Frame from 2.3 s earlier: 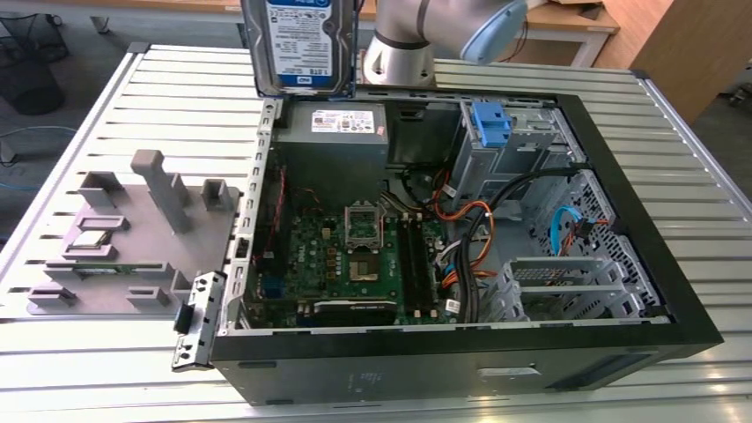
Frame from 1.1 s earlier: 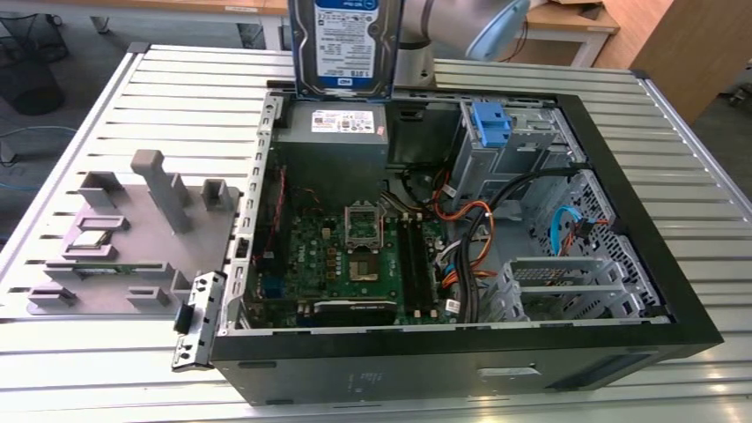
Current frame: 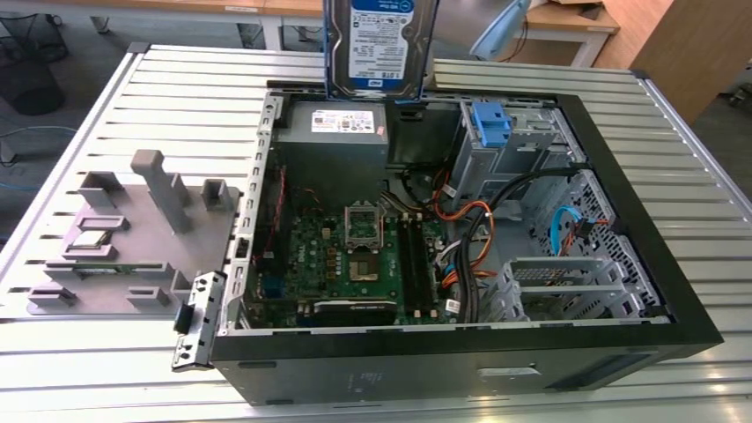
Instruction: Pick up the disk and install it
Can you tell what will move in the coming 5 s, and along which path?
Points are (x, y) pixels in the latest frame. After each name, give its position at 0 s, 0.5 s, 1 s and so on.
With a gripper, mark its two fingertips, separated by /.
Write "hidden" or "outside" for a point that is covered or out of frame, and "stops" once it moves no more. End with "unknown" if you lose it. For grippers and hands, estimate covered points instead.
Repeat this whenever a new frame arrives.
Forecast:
hard disk in blue caddy: (380, 31) (382, 31) (384, 31) (385, 33) (385, 35) (386, 38) (386, 41) (386, 44) (387, 46) stops
gripper: outside outside outside outside outside outside/(389, 1) outside/(389, 4) outside/(389, 6) outside/(390, 9) stops

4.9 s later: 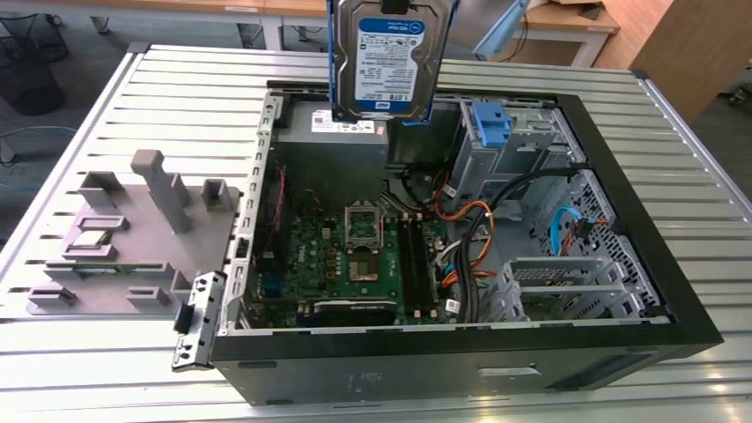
hard disk in blue caddy: (388, 51) (392, 51) (397, 52) (403, 53) (403, 53) (403, 54) (403, 58) (404, 63) (407, 72) (409, 79) (410, 82)
gripper: outside/(391, 14) (392, 0)/(394, 14) (399, 1)/(402, 15) (405, 1)/(407, 16) (405, 1)/(408, 16) (405, 2)/(408, 17) (406, 6)/(409, 21) (407, 13)/(410, 29) (408, 20)/(412, 37) (410, 27)/(413, 44) (411, 30)/(414, 47)

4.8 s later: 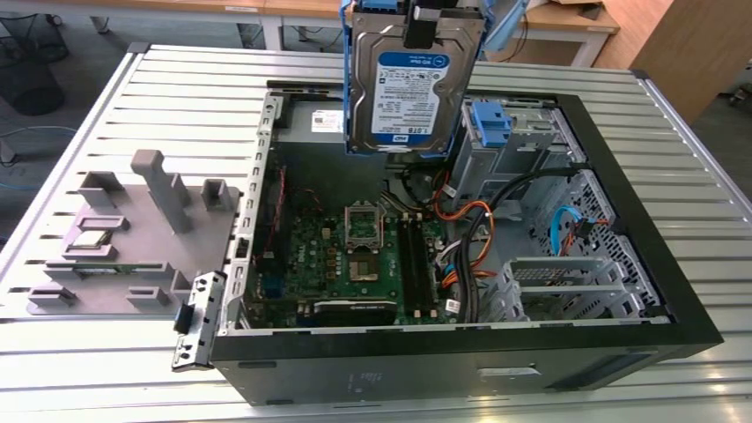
hard disk in blue caddy: (410, 82) (411, 82) (412, 82) (415, 82) (421, 82) (424, 82) (429, 83) (434, 83) (438, 83) (442, 83) (447, 83)
gripper: (411, 30)/(414, 47) (412, 30)/(415, 47) (413, 31)/(417, 48) (417, 31)/(421, 48) (421, 31)/(425, 48) (427, 31)/(431, 48) (431, 31)/(435, 48) (436, 32)/(440, 49) (441, 32)/(445, 49) (446, 32)/(451, 49) (450, 32)/(455, 49)

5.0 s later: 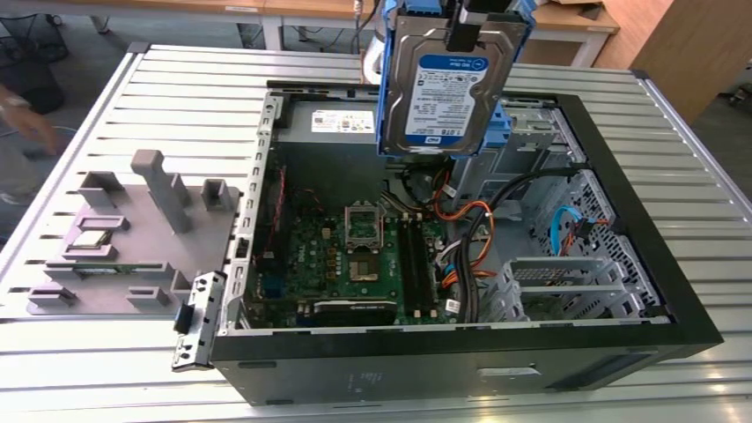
hard disk in blue caddy: (447, 83) (447, 84) (448, 84) (448, 86) (448, 87) (449, 89) (450, 90) (451, 92) (454, 95) (455, 99) (457, 102)
gripper: (450, 32)/(455, 49) (450, 32)/(456, 49) (451, 33)/(456, 51) (451, 35)/(457, 53) (452, 36)/(457, 54) (452, 37)/(458, 55) (454, 39)/(459, 56) (456, 40)/(461, 58) (458, 42)/(464, 60) (460, 45)/(466, 64) (463, 49)/(469, 68)

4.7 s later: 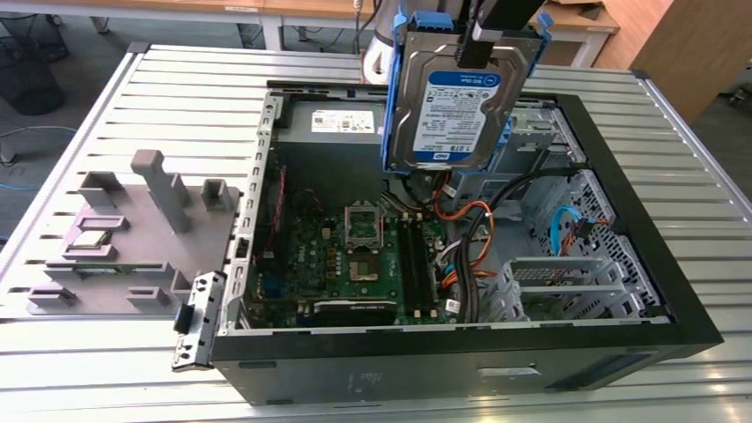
hard disk in blue caddy: (456, 100) (457, 104) (459, 107) (462, 112) (464, 117) (465, 121) (467, 126) (469, 131) (471, 136) (474, 141) (476, 148)
gripper: (461, 47)/(467, 65) (463, 50)/(470, 69) (466, 54)/(472, 74) (467, 58)/(474, 78) (469, 62)/(476, 82) (472, 66)/(479, 87) (474, 71)/(481, 92) (476, 75)/(483, 97) (478, 80)/(486, 103) (480, 85)/(488, 108) (483, 90)/(490, 114)

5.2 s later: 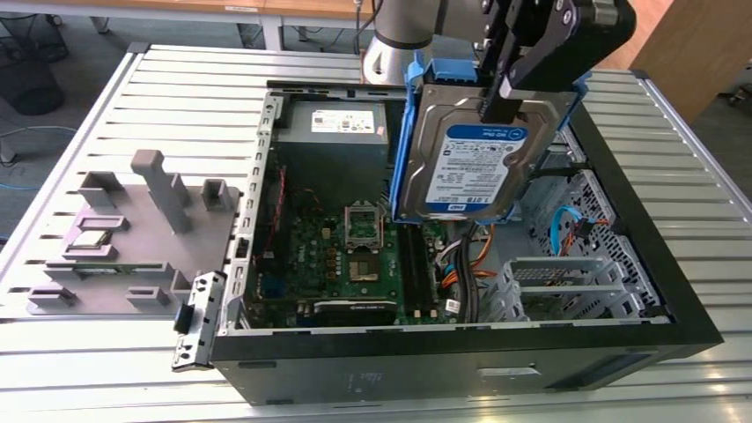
hard disk in blue caddy: (477, 150) (480, 156) (483, 162) (488, 167) (502, 169) (517, 171) (532, 172) (547, 174) (565, 177) (582, 180) (599, 182)
gripper: (484, 93)/(491, 117) (487, 100)/(495, 125) (491, 108)/(498, 133) (498, 111)/(506, 137) (512, 113)/(521, 139) (527, 115)/(537, 141) (544, 117)/(555, 142) (564, 118)/(576, 144) (586, 120)/(598, 146) (607, 122)/(621, 147) (625, 125)/(640, 151)

